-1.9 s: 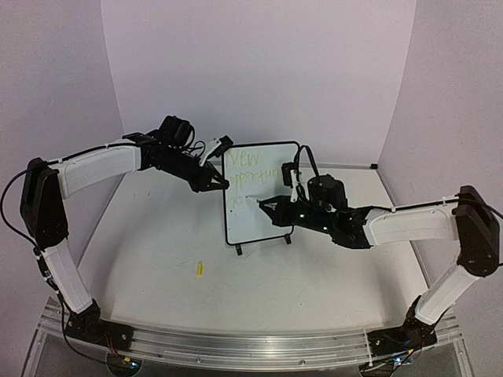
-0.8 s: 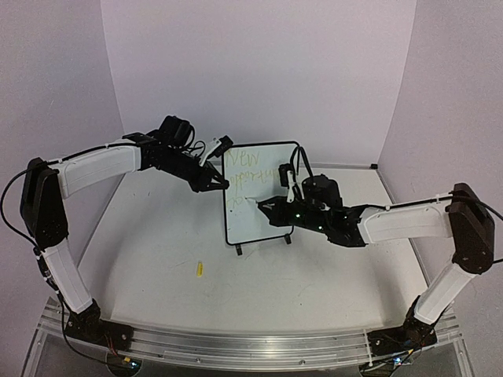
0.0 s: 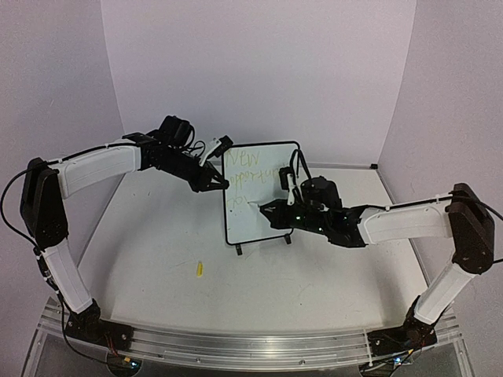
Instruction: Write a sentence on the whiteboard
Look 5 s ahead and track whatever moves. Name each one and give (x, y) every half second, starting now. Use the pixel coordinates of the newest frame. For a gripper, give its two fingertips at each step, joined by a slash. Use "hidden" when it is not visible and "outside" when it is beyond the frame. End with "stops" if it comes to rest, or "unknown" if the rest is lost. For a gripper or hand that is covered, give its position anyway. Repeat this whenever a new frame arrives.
white marker: (262, 207) (264, 202) (266, 200) (268, 204) (270, 207) (273, 200) (276, 204) (276, 207) (275, 206) (280, 200) (291, 194)
right gripper: (259, 209)/(261, 206) (261, 204)/(263, 201) (263, 202)/(264, 199) (265, 205)/(266, 202) (266, 208)/(268, 205) (270, 202)/(271, 198) (273, 206)/(274, 203) (273, 209)/(274, 206) (271, 208)/(273, 205) (277, 202)/(279, 199) (288, 196)/(290, 192)

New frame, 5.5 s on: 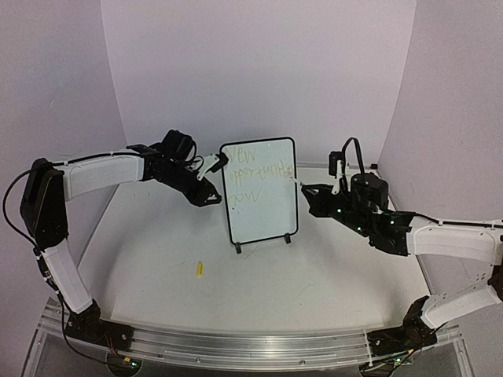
white marker: (304, 187) (309, 190) (311, 196) (304, 213) (298, 225) (294, 234) (294, 234) (294, 234) (294, 234) (295, 232) (304, 230)
left gripper: (220, 202)/(220, 196) (209, 184)/(209, 179) (192, 175)/(190, 171) (188, 220)/(184, 215) (196, 250)/(191, 247) (202, 271)/(196, 268) (204, 270)/(197, 267) (202, 272)/(196, 269) (202, 271)/(197, 269) (203, 270)/(198, 268) (199, 262)/(195, 260)
right gripper: (301, 189)/(303, 185) (306, 193)/(308, 189) (308, 199)/(310, 196) (301, 216)/(303, 213) (295, 227)/(297, 224) (291, 236)/(293, 233) (291, 236)/(292, 233) (291, 236)/(292, 233) (291, 236)/(292, 233) (292, 235)/(294, 232) (302, 233)/(304, 230)

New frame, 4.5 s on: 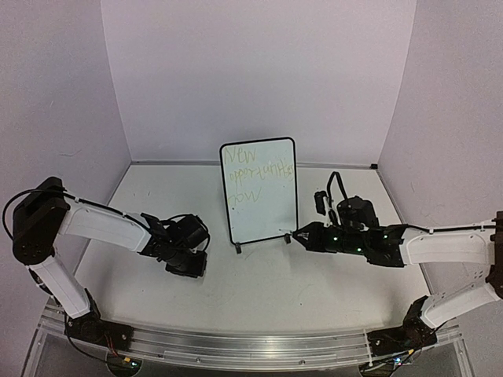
white marker: (295, 232) (304, 231) (309, 228) (298, 233) (283, 240) (268, 247) (264, 249) (263, 252) (260, 254) (257, 256) (255, 257)
yellow marker cap: hidden hidden (193, 221) (203, 232) (217, 247) (231, 262) (233, 265) stops
left gripper: (203, 270)/(198, 269) (199, 262)/(195, 260) (195, 236)/(191, 232) (203, 238)/(200, 234) (215, 252)/(213, 248) (228, 266)/(227, 262) (230, 269)/(229, 265) stops
right gripper: (292, 235)/(293, 232) (301, 233)/(303, 230) (305, 231)/(307, 228) (296, 235)/(297, 232) (283, 242)/(283, 238) (269, 248)/(268, 245) (266, 251)/(265, 247) (265, 254)/(264, 250) (262, 256)/(262, 251) (258, 259)/(257, 254) (255, 260)/(254, 255)

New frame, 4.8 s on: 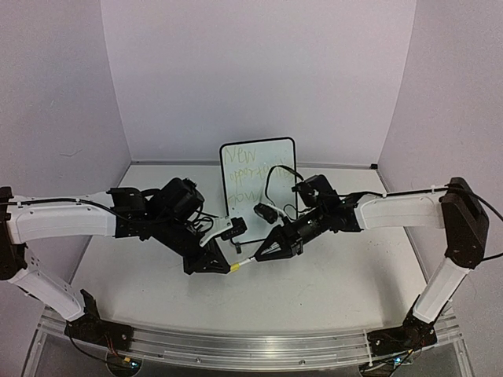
white marker: (255, 257) (255, 257) (254, 256) (255, 252) (257, 244) (258, 242) (260, 244) (260, 249) (257, 249) (244, 246) (219, 243)
yellow marker cap: (232, 269) (233, 267) (234, 266) (235, 261) (236, 253) (237, 251) (238, 253) (240, 259) (238, 259) (226, 256) (205, 253)
left gripper: (229, 272)/(229, 267) (232, 271)/(232, 266) (236, 270)/(236, 265) (235, 267)/(235, 261) (234, 261)/(234, 254) (236, 258)/(236, 252) (235, 260)/(235, 254) (237, 266)/(237, 259) (235, 266)/(235, 260) (225, 262)/(224, 256) (207, 256)/(205, 251)
right gripper: (255, 260)/(255, 255) (254, 260)/(253, 256) (252, 261)/(251, 256) (251, 257)/(250, 252) (251, 250)/(250, 245) (252, 247)/(252, 242) (254, 249)/(253, 245) (255, 254)/(254, 250) (251, 254)/(250, 249) (260, 244)/(258, 239) (288, 224)/(287, 219)

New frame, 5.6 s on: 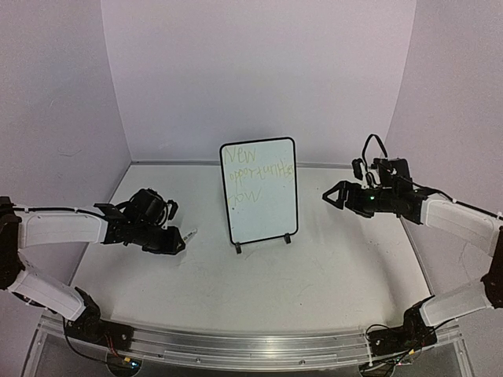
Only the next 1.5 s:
white marker: (187, 239) (193, 247) stops
yellow marker cap: (178, 249) (189, 261) stops
left gripper: (184, 248)/(181, 243) (183, 237)/(178, 229) (139, 202)/(137, 194) (119, 216)/(114, 205)
right gripper: (324, 199)/(323, 195) (329, 202)/(328, 198) (361, 207)/(359, 198) (377, 223)/(380, 212)

